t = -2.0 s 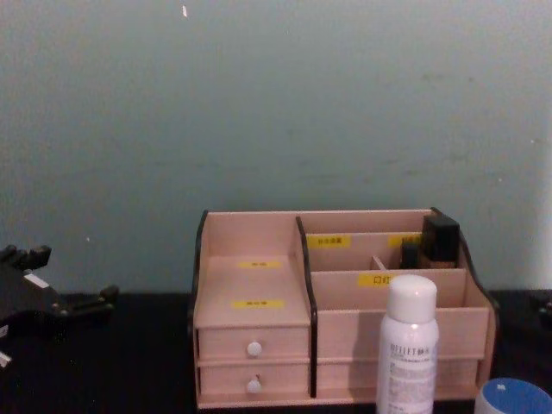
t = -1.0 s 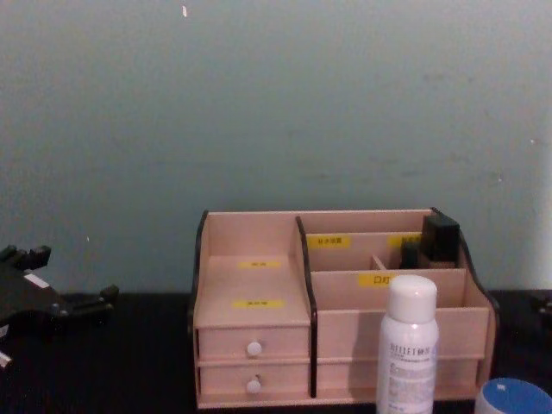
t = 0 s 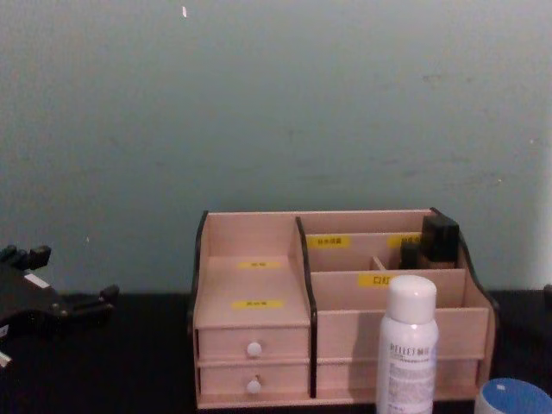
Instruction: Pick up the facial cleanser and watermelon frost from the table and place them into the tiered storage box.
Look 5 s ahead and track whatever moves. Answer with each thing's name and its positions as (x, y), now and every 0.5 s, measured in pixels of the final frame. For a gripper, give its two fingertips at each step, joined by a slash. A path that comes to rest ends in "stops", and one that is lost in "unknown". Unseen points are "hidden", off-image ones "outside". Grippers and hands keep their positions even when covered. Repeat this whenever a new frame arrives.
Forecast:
robot's right gripper: outside (496, 319)/outside (441, 354)/(494, 311) (410, 376)/(462, 331) (396, 382)/(446, 339) (377, 376)/(427, 333) (368, 375)/(417, 333) (371, 376)/(420, 335) (373, 377)/(423, 335) (374, 375)/(421, 336) (382, 366)/(412, 341)

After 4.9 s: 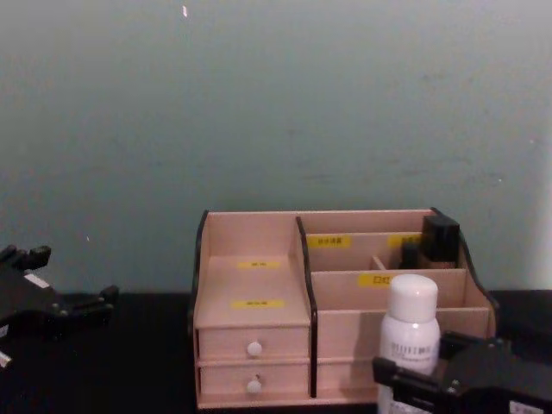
white spray bottle: (409, 362) (411, 355) (417, 319) (423, 241) (411, 189) (387, 182) (371, 188) (362, 190) (359, 199) (360, 210) (361, 220)
robot's right gripper: (381, 367)/(412, 341) (382, 366)/(412, 341) (390, 324)/(420, 302) (396, 230)/(428, 213) (385, 185)/(417, 170) (362, 182)/(393, 168) (347, 188)/(377, 174) (338, 189)/(368, 176) (336, 199)/(365, 186) (339, 212)/(368, 199) (340, 223)/(369, 209)

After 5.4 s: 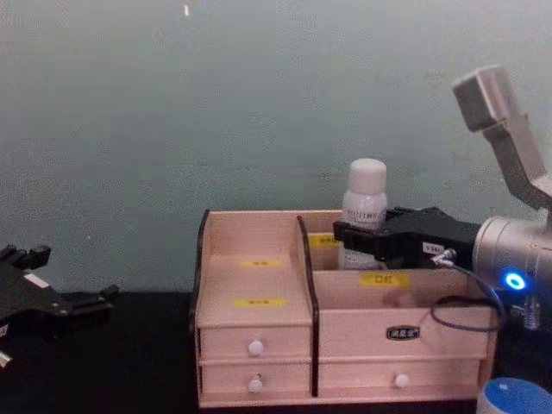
white spray bottle: (362, 229) (364, 231) (354, 239) (349, 241) stops
robot's right gripper: (341, 230)/(370, 216) (343, 232)/(371, 219) (341, 232)/(374, 217) (334, 236)/(382, 214) (338, 223)/(387, 198) (396, 206)/(449, 176) (472, 278)/(523, 238) (510, 364)/outside (510, 406)/outside outside outside/(548, 392)

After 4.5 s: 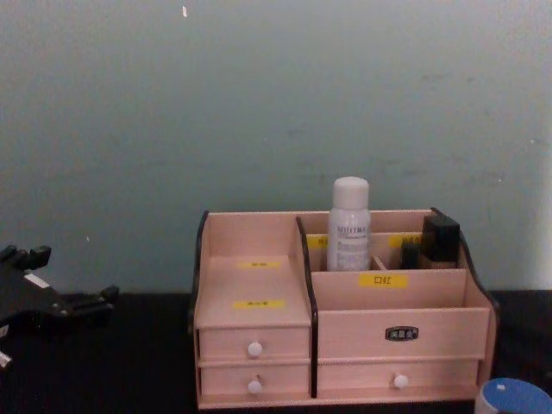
frosted jar with blue lid: (511, 412) (511, 412) (511, 412) (512, 412) (512, 412) (512, 412) (513, 412) (514, 412) (512, 412) (493, 395) (449, 348)
robot's right gripper: outside outside/(548, 392) outside/(550, 391) outside outside outside outside/(550, 390) outside/(544, 393) outside/(544, 393) (500, 400)/(533, 374) (450, 348)/(481, 321)

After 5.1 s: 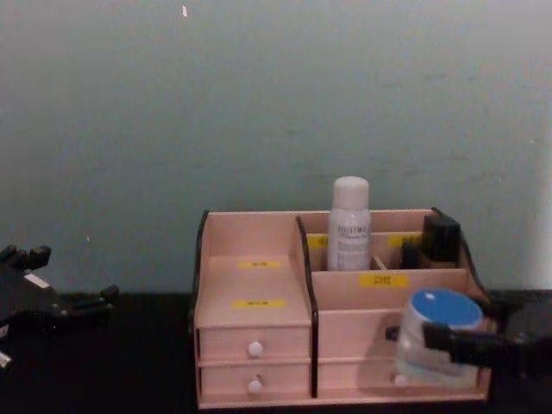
frosted jar with blue lid: (441, 339) (377, 300) (323, 271) (291, 261) (273, 262) (262, 264) (260, 267) (260, 269) (260, 270) stops
robot's right gripper: (432, 333)/(464, 306) (360, 283)/(392, 258) (310, 264)/(343, 240) (278, 252)/(311, 229) (263, 256)/(296, 233) (251, 257)/(284, 235) (248, 260)/(282, 240) (250, 262)/(284, 244) (250, 262)/(283, 245) (249, 263)/(284, 244) (243, 266)/(291, 241)

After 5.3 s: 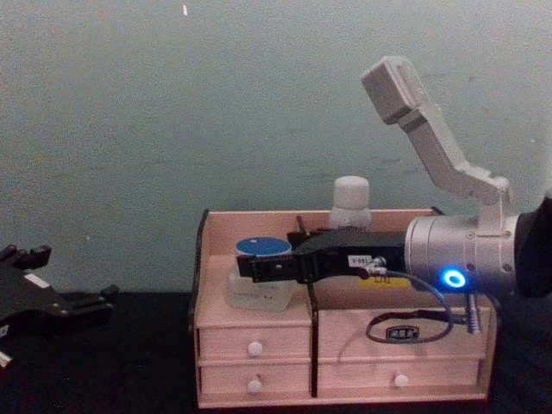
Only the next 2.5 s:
robot's right gripper: (243, 266)/(291, 241) (263, 228)/(314, 202) (394, 252)/(444, 221) (550, 273)/outside outside outside

